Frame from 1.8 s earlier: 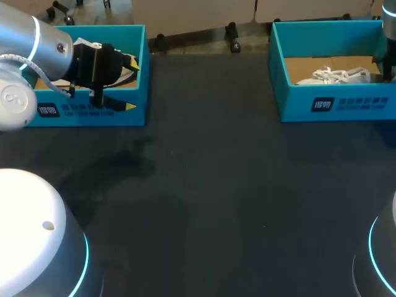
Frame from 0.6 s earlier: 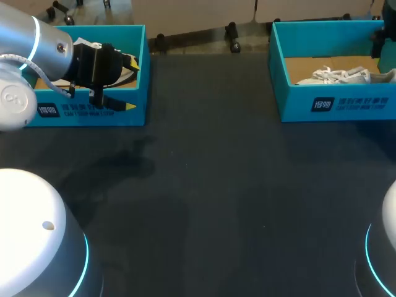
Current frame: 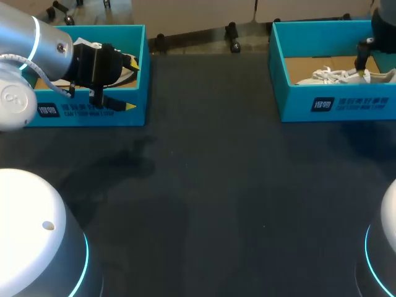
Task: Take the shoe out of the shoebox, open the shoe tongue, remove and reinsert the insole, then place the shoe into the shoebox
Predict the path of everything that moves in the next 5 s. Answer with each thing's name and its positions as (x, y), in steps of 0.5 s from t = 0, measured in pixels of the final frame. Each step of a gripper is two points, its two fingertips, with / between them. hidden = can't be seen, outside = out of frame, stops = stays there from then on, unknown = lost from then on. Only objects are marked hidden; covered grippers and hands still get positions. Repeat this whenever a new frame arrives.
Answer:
robot's left gripper: (137, 72)/(133, 105) (129, 58)/(118, 90) (119, 43)/(99, 69) (116, 45)/(90, 59) (106, 42)/(78, 52) (88, 40)/(60, 45) (77, 42)/(50, 43) (70, 41)/(43, 40) (64, 42)/(37, 40) (65, 43)/(38, 39) (57, 47)/(35, 43)

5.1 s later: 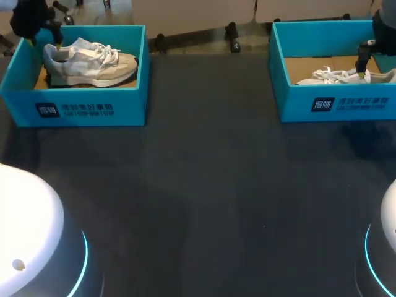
white and beige sneaker: (90, 64) (90, 64) (90, 64) (89, 64) (86, 64) (82, 61) (78, 44) (73, 37) (70, 31) (77, 33) (86, 38)
robot's left gripper: (58, 48)/(35, 45) (56, 53)/(36, 50) (56, 61)/(38, 59) (54, 67)/(40, 66) (48, 66)/(43, 66) (44, 60)/(40, 59) (37, 44)/(32, 44) (26, 33)/(20, 33) (27, 34)/(22, 34) (32, 37)/(26, 37) (36, 44)/(30, 44)

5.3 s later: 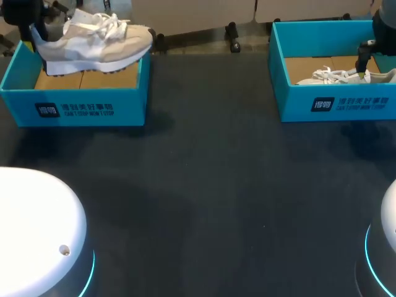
white and beige sneaker: (92, 45) (109, 65) (133, 85) (162, 105) (188, 125) (201, 144) (207, 163) (209, 175) (210, 186) stops
robot's left gripper: (41, 51)/(35, 51) (52, 70)/(45, 70) (71, 87)/(64, 87) (99, 106)/(92, 107) (122, 123)/(115, 123) (138, 142)/(132, 142) (146, 163)/(139, 164) (154, 178)/(148, 178) (155, 185)/(150, 185) (167, 185)/(142, 185) (171, 169)/(137, 175)

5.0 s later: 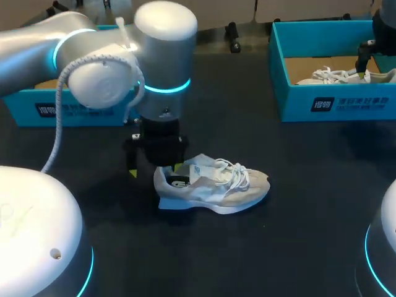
robot's left gripper: (171, 169)/(137, 175) (158, 150)/(126, 165) (145, 143)/(116, 163) (141, 144)/(114, 165) (136, 138)/(113, 159) (128, 139)/(109, 161) (118, 143)/(102, 167) (111, 150)/(98, 175) (109, 156)/(98, 182) (114, 157)/(107, 182) (117, 167)/(115, 192)

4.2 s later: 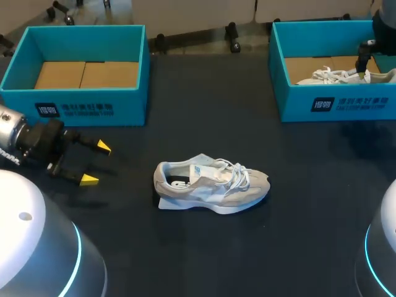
robot's left gripper: (109, 155)/(98, 181) (117, 159)/(112, 184) (117, 171)/(116, 196) (119, 171)/(117, 197) (136, 172)/(135, 199) (152, 176)/(152, 203) (158, 176)/(159, 202) (166, 175)/(167, 201) (171, 176)/(172, 202) stops

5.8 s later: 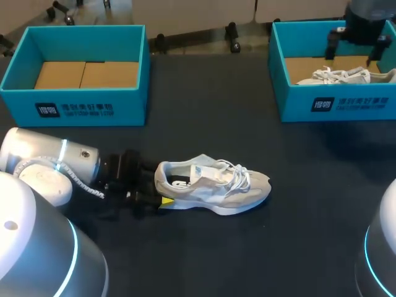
robot's right gripper: (332, 65)/(366, 66) (298, 72)/(332, 75) (260, 89)/(294, 92) (229, 111)/(264, 116) (218, 122)/(254, 126) (218, 122)/(253, 126) (202, 138)/(237, 143) (184, 149)/(220, 154) (181, 163)/(216, 163) (184, 169)/(218, 165) (184, 170)/(217, 164)

